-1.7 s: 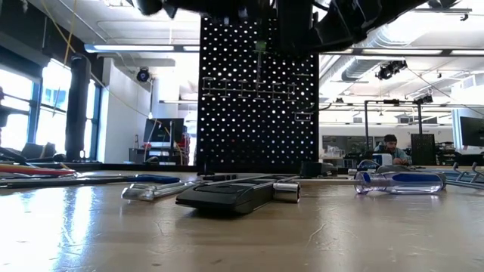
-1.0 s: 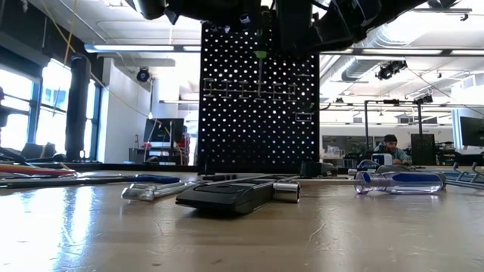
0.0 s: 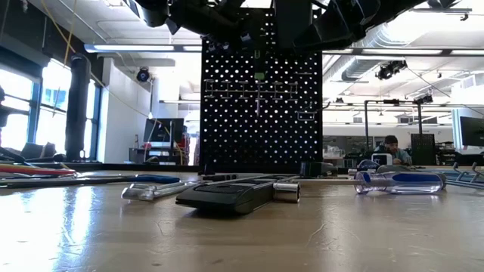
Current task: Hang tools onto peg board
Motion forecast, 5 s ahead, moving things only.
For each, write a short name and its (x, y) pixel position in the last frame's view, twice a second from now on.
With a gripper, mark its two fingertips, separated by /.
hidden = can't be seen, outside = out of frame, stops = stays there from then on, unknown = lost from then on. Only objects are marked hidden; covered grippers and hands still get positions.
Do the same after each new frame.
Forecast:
gray and black screwdriver: (410, 171) (410, 171) (410, 171) (410, 171) (410, 171) (410, 171) (410, 171) (410, 171) (404, 169) (365, 126) (305, 57)
robot's left gripper: (260, 49)/(267, 47) (256, 53)/(267, 51) (251, 44)/(262, 43) (239, 37)/(250, 38) (225, 39)/(234, 40) (221, 45)/(227, 45) (227, 73)/(231, 70) (220, 92)/(221, 89) (225, 87)/(227, 82) (236, 61)/(240, 50) (244, 14)/outside
robot's right gripper: (294, 43)/(295, 50) (294, 44)/(295, 50) (294, 44)/(295, 49) (298, 44)/(297, 49) (350, 83)/(339, 90) (401, 131)/(400, 129) (401, 159)/(409, 159) (391, 183)/(400, 183) (391, 188)/(396, 188) (335, 128)/(337, 131) (263, 21)/(264, 27)

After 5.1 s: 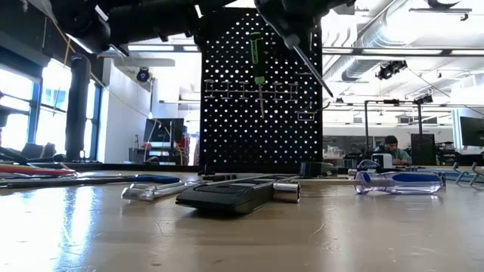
gray and black screwdriver: (293, 43) (272, 47) (267, 44) (266, 39) (260, 36) (252, 35) (244, 34) (239, 36) (237, 39) (237, 46) (242, 60)
robot's left gripper: (245, 11)/outside (252, 8)/outside (255, 15)/outside (253, 5)/outside outside outside outside outside outside (242, 6)/(246, 7) (251, 28)/(255, 29)
robot's right gripper: (259, 12)/(260, 19) (241, 15)/(242, 22) (238, 12)/(239, 18) (239, 17)/(241, 24) (242, 27)/(246, 34) (265, 58)/(268, 61) (277, 62)/(279, 64) (280, 65)/(282, 66) stops

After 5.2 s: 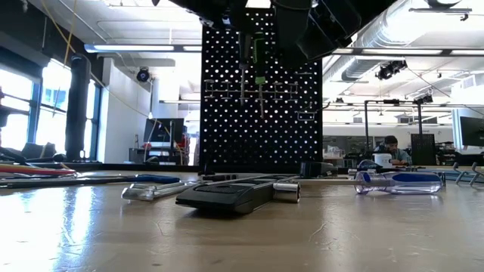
gray and black screwdriver: (244, 65) (244, 78) stops
black-handled nut driver: hidden hidden hidden hidden hidden hidden hidden (472, 177) (443, 123) (380, 70) (331, 74)
clear and blue screwdriver: (372, 182) (372, 182) (372, 182) (372, 182) (372, 182) (372, 182) (372, 182) (364, 182) (328, 182) (321, 182) (321, 182)
long black tool: (238, 193) (238, 193) (238, 193) (238, 193) (238, 193) (238, 193) (238, 193) (230, 193) (188, 193) (180, 193) (180, 193)
chrome socket: (287, 192) (287, 192) (287, 192) (287, 192) (287, 192) (287, 192) (287, 192) (277, 192) (231, 193) (222, 193) (222, 193)
robot's left gripper: (250, 30)/(255, 30) (248, 30)/(256, 31) (242, 14)/(249, 14) (240, 14)/(243, 13) (236, 25)/(236, 23) (232, 58)/(230, 58) (231, 65)/(228, 65) (235, 62)/(232, 60) (242, 53)/(237, 46) (263, 48)/(253, 25) (272, 54)/(261, 25)
robot's right gripper: (282, 66)/(284, 67) (288, 73)/(289, 74) (342, 80)/(341, 84) (452, 100)/(438, 104) outside outside outside outside outside (388, 81)/(383, 79) (338, 92)/(333, 88)

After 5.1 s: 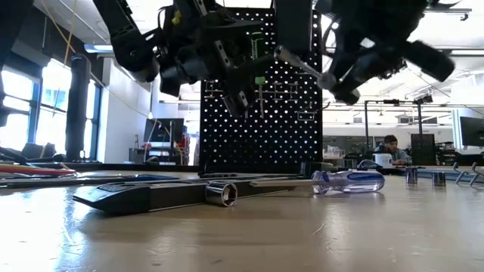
black-handled nut driver: (322, 77) (292, 63) (274, 54) (266, 52) (266, 55) (266, 57) (268, 52) (269, 25) (270, 14) (271, 15) (273, 21)
robot's left gripper: (272, 55)/(261, 25) (271, 62)/(262, 32) (278, 51)/(268, 22) (279, 62)/(279, 61) (282, 67)/(281, 67) (277, 69)/(277, 68) (284, 69)/(284, 69) (290, 26)/(290, 26) (294, 16)/(294, 16) (294, 24)/(294, 24) (288, 40)/(288, 38)
robot's right gripper: (334, 95)/(328, 90) (302, 78)/(297, 72) (278, 66)/(273, 60) (274, 60)/(271, 55) (288, 52)/(285, 46) (310, 38)/(305, 28) outside/(309, 6) outside/(275, 6) outside/(263, 2) outside/(252, 4) (252, 7)/(254, 11)

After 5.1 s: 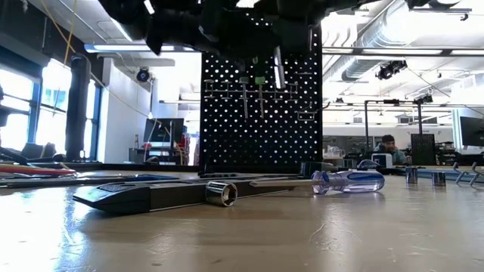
black-handled nut driver: (274, 23) (277, 15) (276, 16) (275, 16) (274, 17) (271, 23) (259, 31) (223, 19) (221, 20) (227, 29) (228, 34)
robot's left gripper: (282, 44)/(281, 40) outside outside outside outside outside outside outside outside outside outside
robot's right gripper: (255, 7)/(257, 10) (259, 2)/(260, 6) (259, 5)/(260, 9) (257, 6)/(257, 10) (257, 7)/(258, 10) (257, 12)/(258, 16) (262, 14)/(266, 19) (270, 16)/(275, 19) (272, 19)/(276, 23) (272, 20)/(276, 24) (273, 25)/(277, 28)

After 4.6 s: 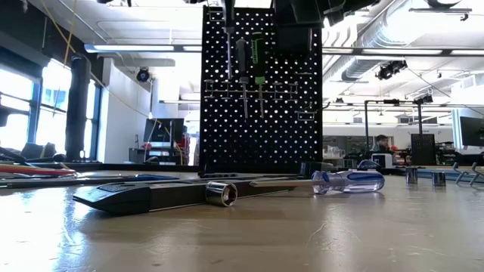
black-handled nut driver: (228, 31) (228, 35) (225, 49) (228, 66) (227, 73) (227, 81) stops
clear and blue screwdriver: (321, 182) (321, 182) (321, 182) (321, 182) (321, 182) (321, 182) (321, 182) (321, 182) (317, 182) (309, 180) (293, 147)
long black tool: (180, 193) (180, 193) (180, 193) (180, 193) (180, 193) (180, 193) (180, 193) (180, 193) (177, 193) (171, 190) (168, 187)
chrome socket: (222, 193) (222, 193) (222, 193) (222, 193) (222, 193) (222, 193) (222, 193) (222, 193) (218, 193) (209, 189) (204, 187)
robot's left gripper: outside outside (231, 12)/(235, 11) (233, 32)/(238, 30) (231, 37)/(236, 35) (224, 39)/(228, 37) (226, 38)/(230, 36) (223, 42)/(225, 39) (227, 34)/(226, 30) (231, 45)/(229, 41) (262, 78)/(258, 70)
robot's right gripper: (272, 22)/(277, 25) (273, 25)/(277, 28) (273, 25)/(277, 28) (273, 25)/(277, 28) (275, 28)/(278, 31) (314, 68)/(308, 71) (378, 131)/(363, 131) (393, 164)/(375, 162) (380, 193)/(364, 187) (370, 194)/(363, 192) (354, 139)/(346, 137)

